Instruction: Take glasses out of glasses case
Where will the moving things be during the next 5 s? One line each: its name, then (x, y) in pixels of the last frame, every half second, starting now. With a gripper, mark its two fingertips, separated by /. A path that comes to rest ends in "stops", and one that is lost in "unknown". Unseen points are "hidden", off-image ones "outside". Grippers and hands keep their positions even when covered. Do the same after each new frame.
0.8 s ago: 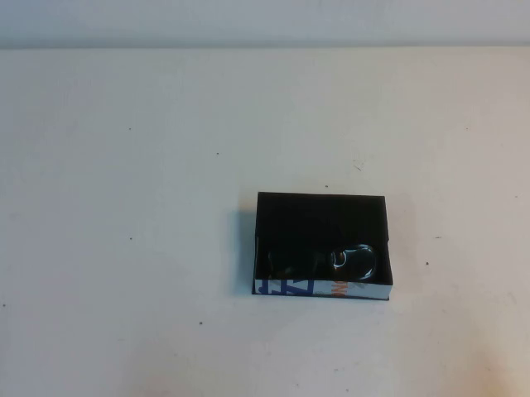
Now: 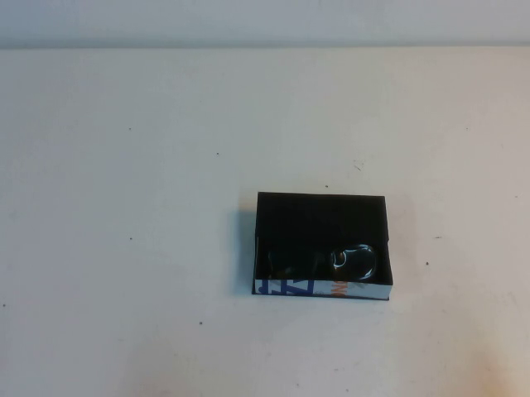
black-framed glasses: (322, 263) (322, 263) (322, 263) (322, 263) (322, 263) (323, 268) (325, 273) (325, 268) (321, 272) (319, 274) (321, 254)
black glasses case with printed side: (322, 246) (322, 246) (322, 246) (322, 246) (322, 246) (323, 251) (325, 256) (325, 254) (320, 256) stops
robot's right gripper: outside outside outside outside (480, 174)/(480, 174) (399, 212)/(399, 212) (345, 253)/(350, 223) (333, 261)/(337, 234) (324, 261)/(330, 236) (323, 270)/(328, 248) (318, 251)/(319, 249)

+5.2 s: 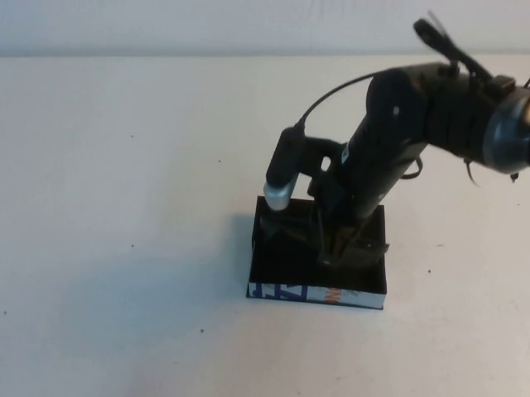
black-framed glasses: (323, 241) (465, 214) (528, 257) (509, 274) (500, 280) (491, 285) stops
robot's right gripper: (323, 227)/(324, 225) (463, 180)/(464, 180) outside outside (528, 267)/outside outside outside outside outside outside outside

